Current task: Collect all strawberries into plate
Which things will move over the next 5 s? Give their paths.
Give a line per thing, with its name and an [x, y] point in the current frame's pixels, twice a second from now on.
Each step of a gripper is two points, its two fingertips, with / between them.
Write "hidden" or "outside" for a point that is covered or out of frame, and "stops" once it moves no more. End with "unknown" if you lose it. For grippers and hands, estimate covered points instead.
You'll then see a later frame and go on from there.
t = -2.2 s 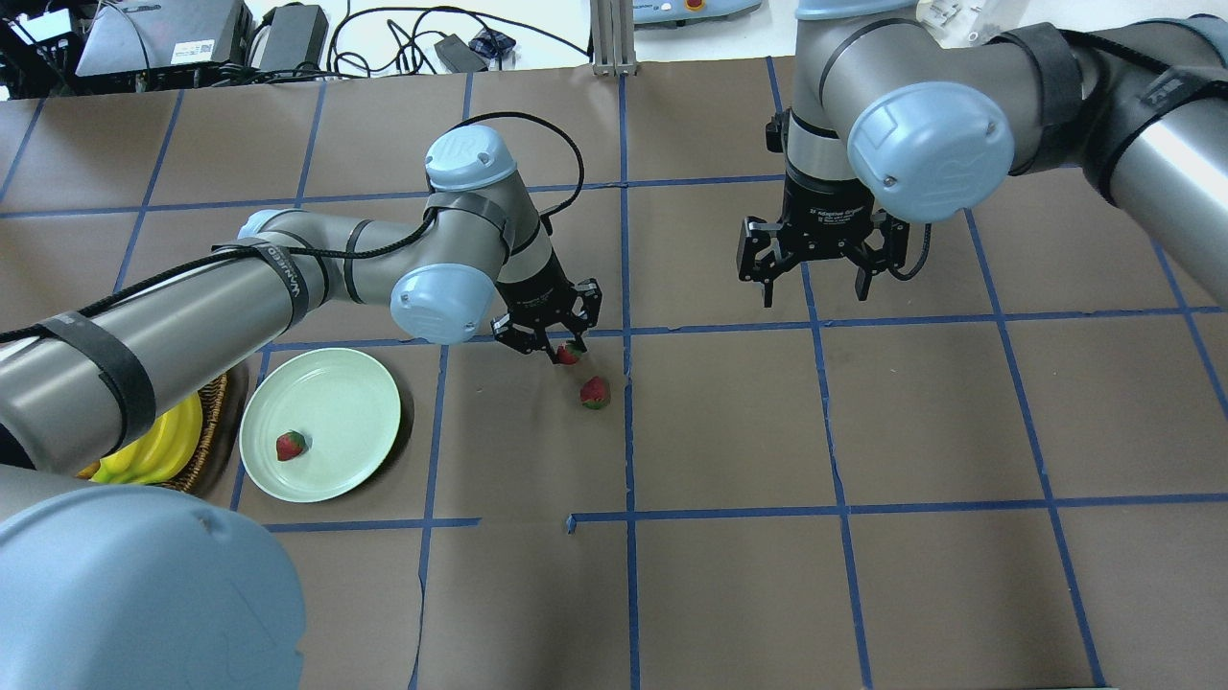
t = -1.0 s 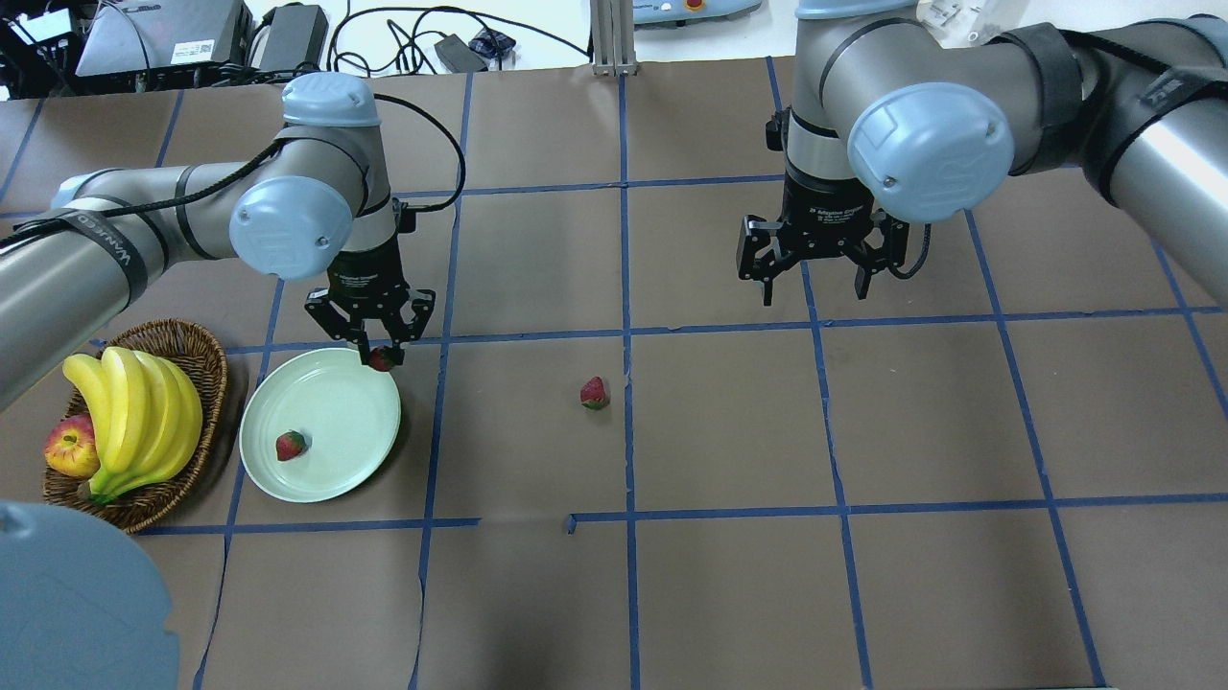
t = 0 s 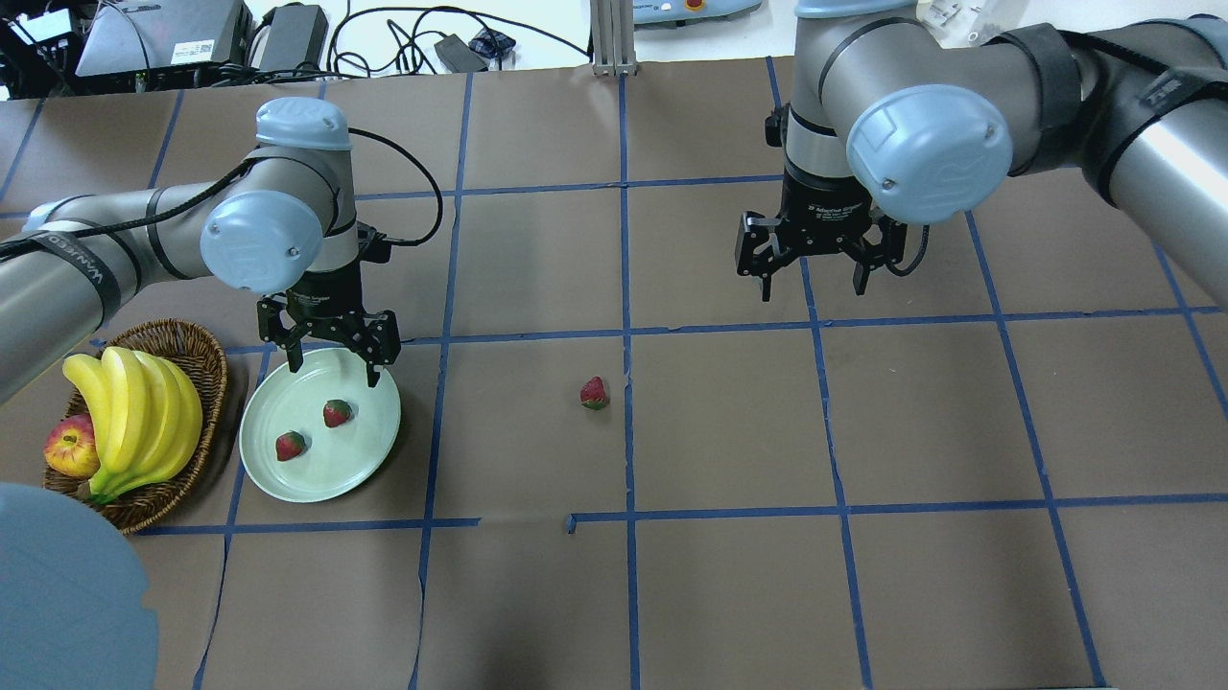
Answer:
red strawberry: [595, 393] [595, 393] [595, 393] [595, 393] [595, 393] [595, 393] [595, 393] [515, 386] [431, 379] [351, 396] [356, 395]
robot's left gripper: [306, 374]/[368, 385] [355, 341]/[426, 343] [434, 351]/[504, 339] [517, 367]/[585, 349] [553, 383]/[617, 367] [564, 392]/[618, 379] [582, 395]/[604, 390] [570, 375]/[592, 370] [455, 361]/[479, 360] [342, 394]/[366, 397] [316, 366]/[367, 371]

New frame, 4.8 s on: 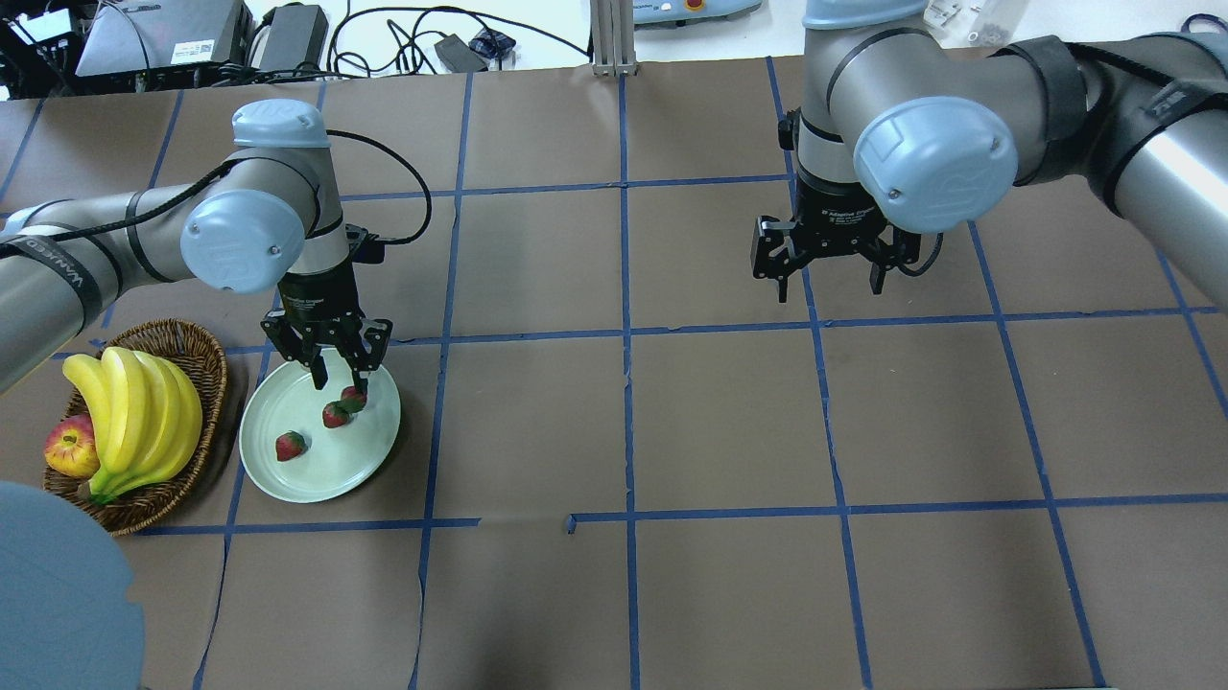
robot's left gripper: [329, 389]/[357, 392] [292, 317]/[365, 324] [266, 252]/[345, 259] [250, 243]/[330, 258] [330, 279]/[409, 281] [318, 294]/[405, 296] [272, 243]/[366, 247] [250, 241]/[347, 244] [298, 252]/[390, 247] [317, 274]/[407, 266] [312, 267]/[403, 259]
robot's right gripper: [786, 295]/[871, 288] [787, 292]/[872, 285] [785, 290]/[871, 289] [774, 289]/[861, 292] [784, 285]/[873, 286] [792, 247]/[887, 249] [790, 242]/[888, 237] [763, 256]/[855, 251] stops

